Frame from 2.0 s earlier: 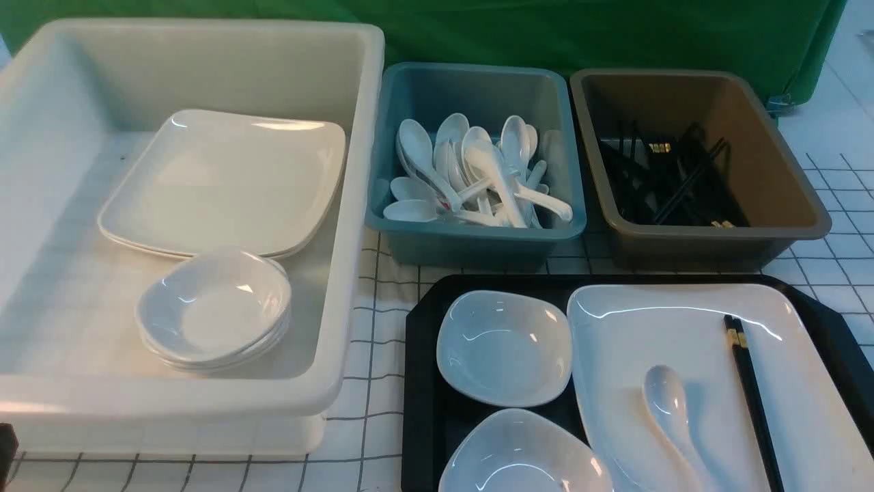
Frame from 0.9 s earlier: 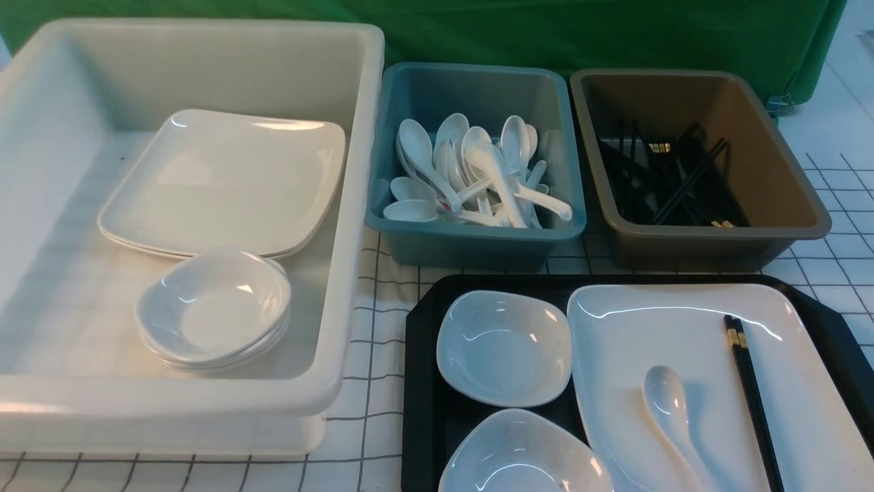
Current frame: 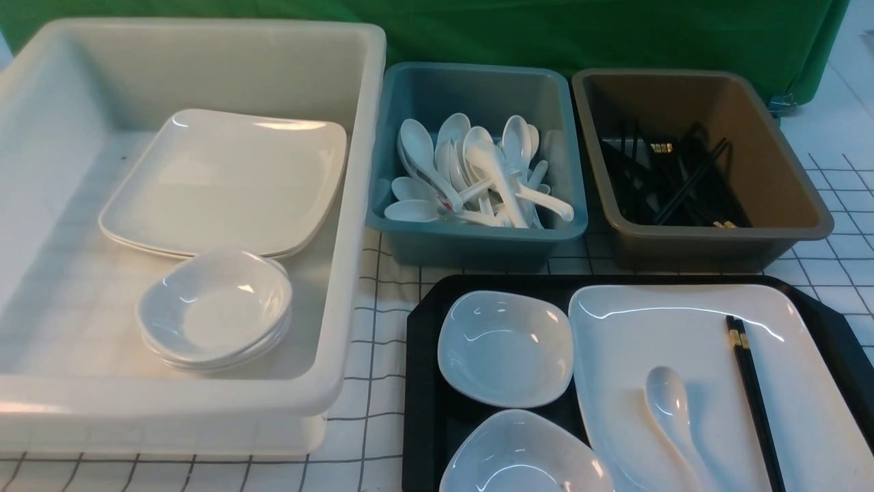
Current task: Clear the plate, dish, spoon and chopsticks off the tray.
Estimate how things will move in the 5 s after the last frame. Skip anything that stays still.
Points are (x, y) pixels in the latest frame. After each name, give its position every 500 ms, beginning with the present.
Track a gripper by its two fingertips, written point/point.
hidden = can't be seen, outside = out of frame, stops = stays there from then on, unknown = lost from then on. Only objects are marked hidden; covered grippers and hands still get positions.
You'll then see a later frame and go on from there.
black chopsticks with gold bands: (755, 407) (755, 407) (755, 407) (755, 407) (763, 409) (778, 406) (772, 300) (743, 144) (700, 158) (665, 169) (665, 169)
robot's left gripper: outside (234, 286)/(234, 286) (475, 314)/(475, 314) (555, 291)/(555, 291) (555, 321)/(556, 322) (556, 323)/(556, 323) (606, 202)/(607, 202) (621, 118)/(622, 118) (617, 161)/(618, 161) (614, 181)/(615, 181) (562, 356)/(563, 357)
robot's right gripper: outside (826, 348)/(826, 348) (755, 320)/(783, 319) (732, 345)/(779, 342) (727, 362)/(771, 362) (743, 369)/(758, 369) (736, 253)/(751, 253) outside (723, 56)/(736, 57) (708, 87)/(740, 89) (701, 320)/(739, 314)

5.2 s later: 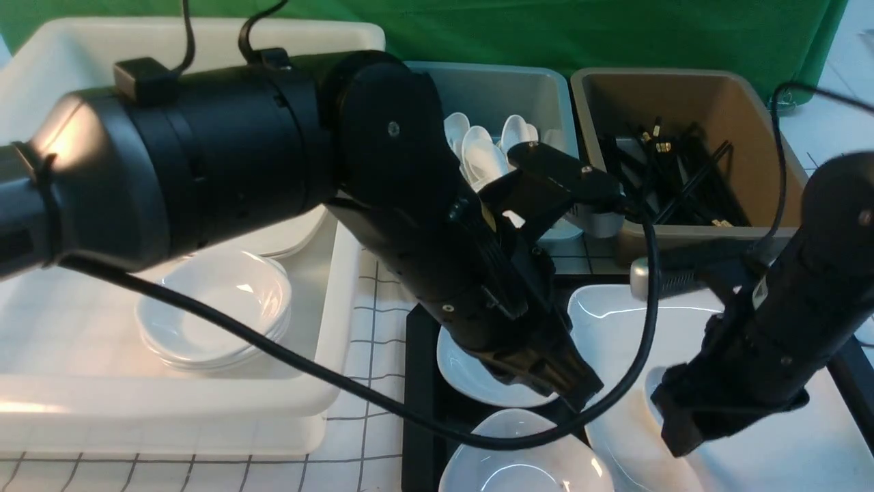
white soup spoon: (679, 429) (679, 429) (648, 274) (538, 71) (452, 145) stops
small white dish: (526, 467) (526, 467) (526, 467) (526, 467) (526, 467) (526, 467) (526, 467) (526, 467) (527, 461) (426, 388) (258, 272)
robot's left gripper: (557, 377)/(558, 377) (589, 405)/(589, 406) (576, 222)/(576, 223) (441, 75)/(442, 75) (472, 187)/(473, 187) (524, 434)/(527, 438) (493, 418)/(534, 456) (486, 436)/(523, 471) (489, 445)/(500, 456) (502, 341)/(505, 343) (158, 124)/(162, 124)
robot's right gripper: (674, 436)/(719, 420) (676, 482)/(715, 467) (659, 281)/(674, 276) (530, 92)/(544, 89) (531, 135)/(570, 122) (756, 111)/(758, 110) (854, 354)/(854, 354) (861, 371)/(861, 371) (858, 358)/(858, 358) (846, 329)/(846, 329) (644, 188)/(644, 188)

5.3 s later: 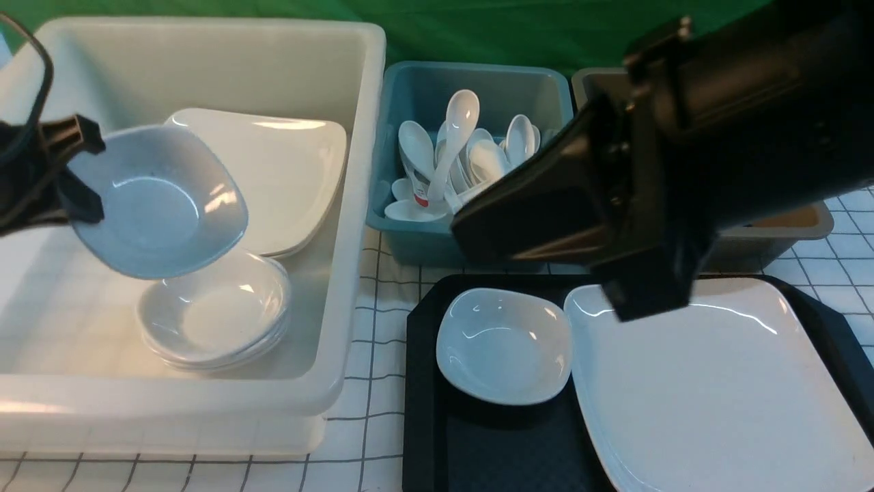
small white dish: (157, 202) (203, 288) (218, 299) stops
small white dish: (504, 347) (504, 347) (504, 347) (504, 347) (504, 347) (501, 335) (406, 272) (178, 161) (203, 254) (216, 297) (216, 297)
robot's left gripper: (94, 210)/(97, 209) (146, 295)/(171, 282) (93, 193)/(126, 182) (493, 315)/(496, 316) (512, 361)/(546, 416) (522, 386)/(532, 404) (563, 209)/(565, 212) (227, 147)/(230, 149) (247, 281)/(256, 285) (312, 207)/(354, 224) (580, 255)/(585, 256)
robot's right gripper: (467, 238)/(467, 238) (440, 221)/(440, 221) (589, 189)/(589, 189) (794, 214)/(794, 214) outside outside outside (596, 134)/(596, 134) (466, 74)/(466, 74) outside outside

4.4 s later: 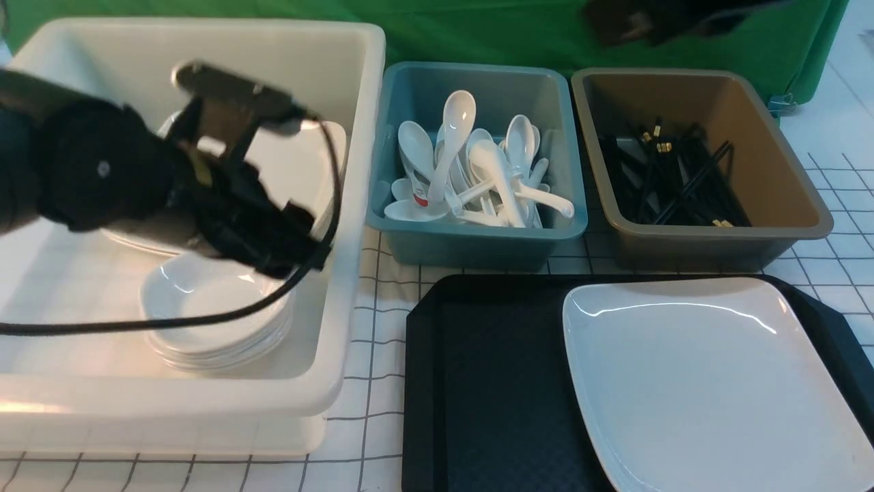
large white square plate: (713, 391) (713, 391) (713, 391) (714, 391) (715, 392) (665, 350) (563, 168) (261, 71) (189, 107) (207, 149) (220, 167)
robot's left gripper: (265, 230)/(314, 251) (568, 241)/(570, 241) (549, 300)/(592, 317) (566, 308)/(613, 321) (586, 318)/(602, 321) (604, 210)/(607, 211) (531, 26)/(535, 27) outside (24, 86)/(26, 83) (80, 141)/(82, 138) (101, 200)/(129, 174)
robot's right gripper: (612, 20)/(613, 19) outside outside outside outside outside outside outside (398, 40)/(398, 40) (397, 61)/(397, 61) (398, 65)/(398, 64)

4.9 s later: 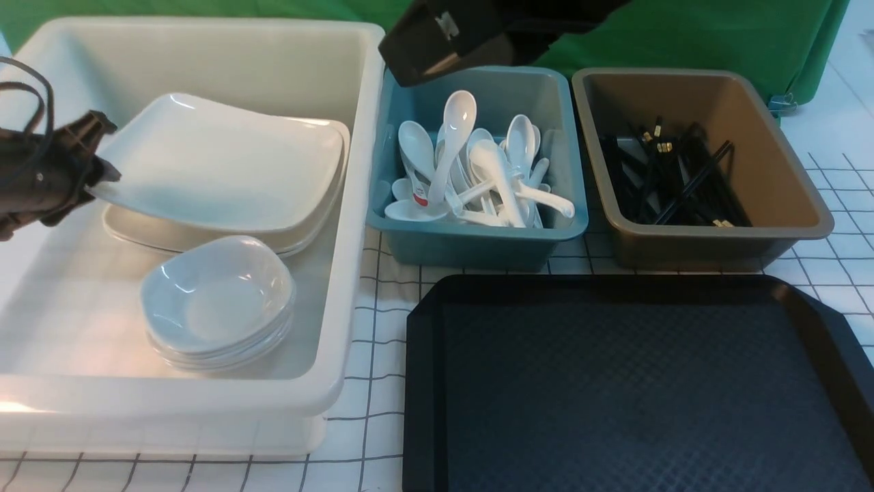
robot's left gripper: (96, 188)/(115, 168) (53, 163)/(98, 126) (252, 49)/(254, 49) (328, 221)/(328, 221) (183, 339)/(184, 340) (170, 337)/(171, 337) (166, 335)/(168, 336) (57, 378)/(59, 378) (13, 436)/(15, 436) stops
robot's right gripper: (398, 64)/(398, 63) (401, 74)/(402, 73) outside outside outside outside outside stops

